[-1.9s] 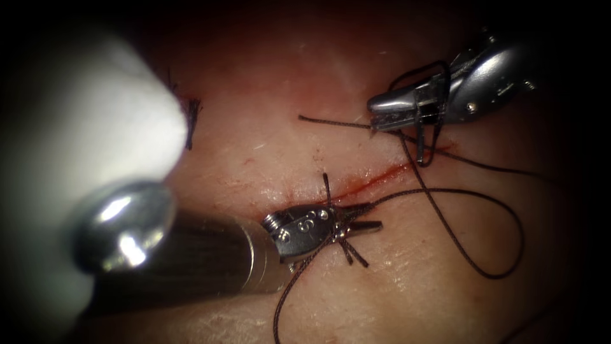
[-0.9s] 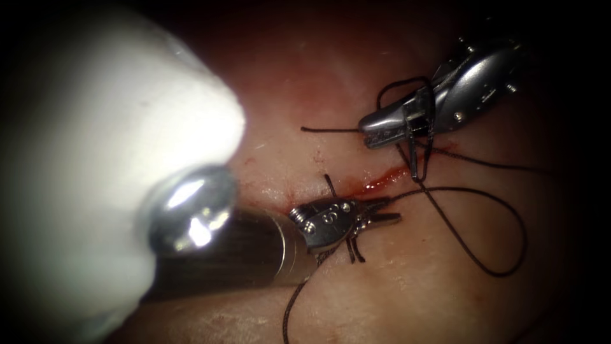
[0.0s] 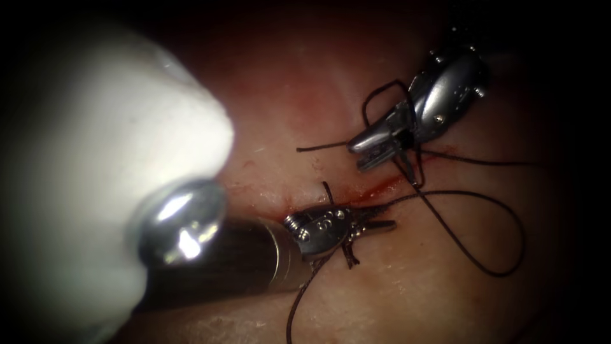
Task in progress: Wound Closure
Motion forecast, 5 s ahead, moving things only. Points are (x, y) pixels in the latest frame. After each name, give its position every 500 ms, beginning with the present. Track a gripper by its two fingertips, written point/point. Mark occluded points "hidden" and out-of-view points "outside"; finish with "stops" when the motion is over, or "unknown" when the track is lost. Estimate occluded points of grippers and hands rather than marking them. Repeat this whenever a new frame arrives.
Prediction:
curved suture needle: (403, 159) (382, 164) (367, 139) (365, 149) (366, 158) (370, 172) (369, 165) (363, 157) (366, 160) (373, 182) (383, 174)
black suture thread: (430, 196) (426, 196) (425, 187) (425, 191) (424, 193) (419, 195) (417, 187) (414, 183) (415, 182) (425, 178) (426, 187)
left gripper: (388, 207)/(396, 225) (384, 210)/(392, 226) (383, 212)/(391, 228) (384, 214)/(392, 230) (389, 221)/(396, 233) (391, 227)/(396, 238) (389, 231)/(393, 238) (387, 228)/(390, 235) stops
right gripper: (348, 147)/(359, 168) (338, 150)/(346, 163) (352, 126)/(346, 102) (350, 143)/(339, 118) (337, 151)/(326, 127) (330, 176)/(318, 155) (328, 160)/(316, 144) (320, 148)/(310, 132) (324, 147)/(314, 135) (346, 173)/(335, 163) (372, 183)/(357, 144)

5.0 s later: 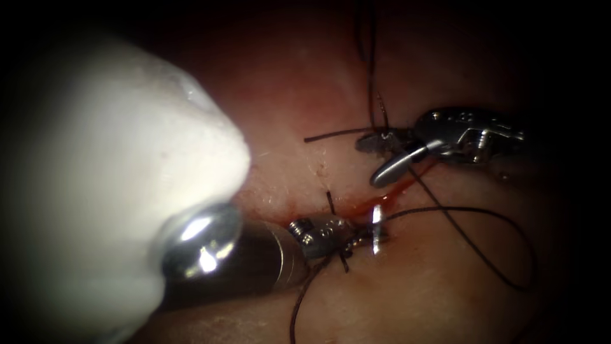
curved suture needle: (383, 174) (375, 177) (375, 174) (376, 173) (379, 174) (376, 178) (381, 200) (412, 214) (450, 225) hidden hidden
black suture thread: (426, 187) (419, 184) (419, 183) (419, 180) (421, 180) (419, 179) (420, 173) (426, 153) (434, 129) (436, 127) (419, 118)
left gripper: (385, 228)/(388, 236) (376, 225)/(382, 240) (362, 212)/(380, 249) (384, 206)/(394, 240) (396, 201)/(404, 234) (411, 207)/(414, 226) (427, 241)/(430, 256) (458, 277)/(462, 292) (493, 311)/(497, 326) (516, 182)/(520, 202) (465, 38)/(472, 60)
right gripper: (372, 183)/(357, 144) (455, 161)/(445, 110) (479, 204)/(468, 152) (466, 212)/(454, 160) (460, 218)/(448, 166) (465, 220)/(451, 166) (467, 269)/(445, 217) outside outside outside outside

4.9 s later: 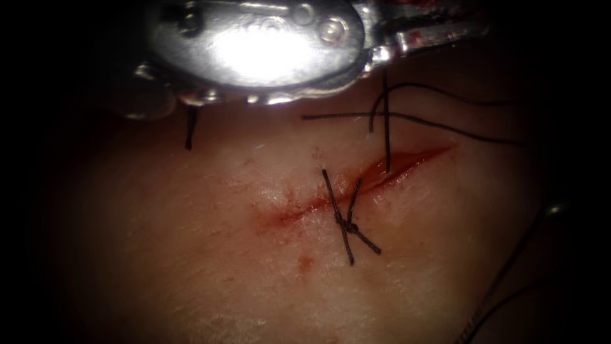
curved suture needle: hidden (368, 94) (354, 161) (351, 168) (348, 176) (346, 185) (337, 179) (334, 182) (340, 181) (346, 181) (350, 180)
black suture thread: (424, 117) (397, 121) (382, 161) (379, 162) (375, 164) (379, 167) (409, 166) stops
left gripper: (481, 7)/(488, 29) (402, 163)/(407, 186) (381, 233)/(386, 251) (378, 240)/(382, 258) (374, 247)/(379, 264) (371, 252)/(375, 269) (364, 246)/(368, 261) (362, 248)/(366, 264) (370, 248)/(374, 264) (375, 249)/(379, 265) (379, 250)/(383, 268)
right gripper: outside outside outside outside outside (289, 148)/(298, 98) (353, 199)/(365, 157) (344, 183)/(354, 150) (337, 179)/(343, 151) (333, 177)/(339, 152) (328, 178)/(332, 155)

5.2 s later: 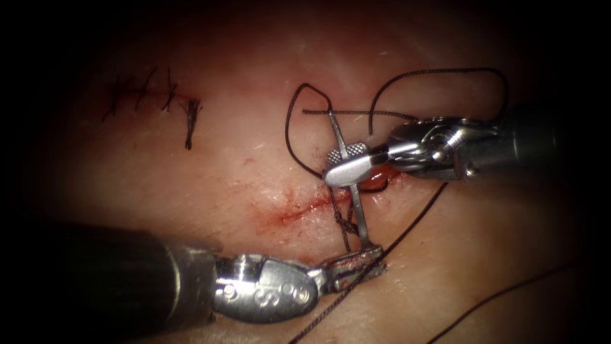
curved suture needle: (351, 180) (352, 178) (425, 179) (421, 161) (428, 161) (425, 172) (428, 176) (429, 174) (429, 169) (399, 128) (392, 140)
black suture thread: (407, 162) (407, 161) (429, 163) (423, 180) (421, 185) (420, 186) (421, 185) (431, 185) (430, 185) (426, 179) (420, 182)
left gripper: (381, 250)/(385, 269) (385, 254)/(389, 271) (373, 225)/(391, 314) (390, 224)/(396, 256) (379, 194)/(381, 202) (373, 189)/(375, 195) (378, 180)/(378, 184) (373, 182)/(371, 188) (371, 183)/(367, 190) stops
right gripper: (325, 179)/(327, 158) (325, 162)/(327, 152) (394, 143)/(392, 133) (394, 119)/(394, 102) (403, 114)/(402, 94) (400, 124)/(399, 101) (403, 128)/(402, 107) (405, 125)/(405, 102) (406, 118)/(406, 97) (377, 85)/(377, 63) (369, 99)/(368, 77)

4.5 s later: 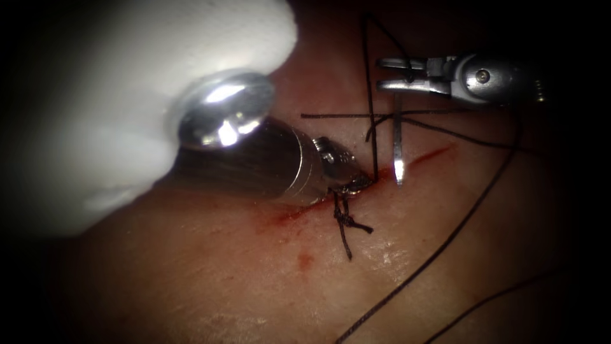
curved suture needle: (399, 128) (392, 140) (385, 151) (379, 162) (380, 171) (379, 173) (378, 174) (370, 179) (372, 162) (374, 168) (374, 172)
black suture thread: (426, 179) (420, 182) (415, 186) (411, 190) (412, 194) (408, 193) (407, 191) (407, 195) (395, 179) (398, 183) (395, 185)
left gripper: (371, 181)/(367, 188) (370, 182)/(365, 190) (368, 183)/(363, 191) (367, 185)/(361, 192) (368, 185)/(362, 193) (366, 185)/(361, 193) (364, 187)/(358, 195) (359, 187)/(353, 195) stops
right gripper: (377, 85)/(377, 63) (369, 99)/(368, 77) (360, 113)/(359, 92) (353, 128)/(352, 107) (355, 144)/(350, 124) (349, 143)/(344, 124) (349, 140)/(343, 123) (345, 154)/(336, 136) (342, 120)/(336, 101) (350, 137)/(342, 118) (352, 147)/(343, 128)

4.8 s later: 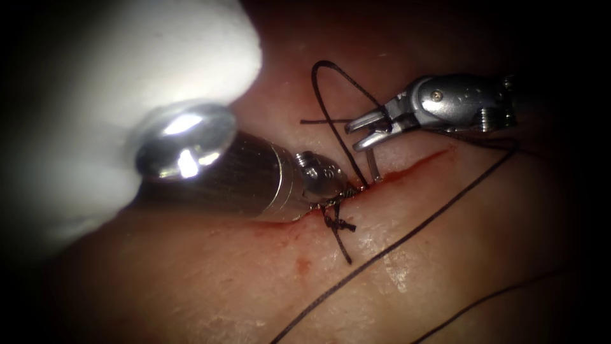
curved suture needle: (375, 172) (373, 172) (371, 172) (369, 172) (369, 171) (369, 172) (370, 171) (372, 172) (393, 198) (408, 215) (418, 216)
black suture thread: (399, 185) (389, 184) (378, 183) (368, 182) (357, 176) (350, 169) (348, 166) (363, 176) (380, 194) (390, 201) (398, 198)
right gripper: (354, 147)/(346, 128) (349, 146)/(340, 128) (344, 145)/(334, 129) (339, 143)/(328, 129) (336, 139)/(325, 126) (338, 142)/(327, 133) (338, 146)/(332, 140) (339, 148)/(335, 143) (363, 179)/(359, 175) (377, 193)/(372, 188) (412, 197)/(384, 178)

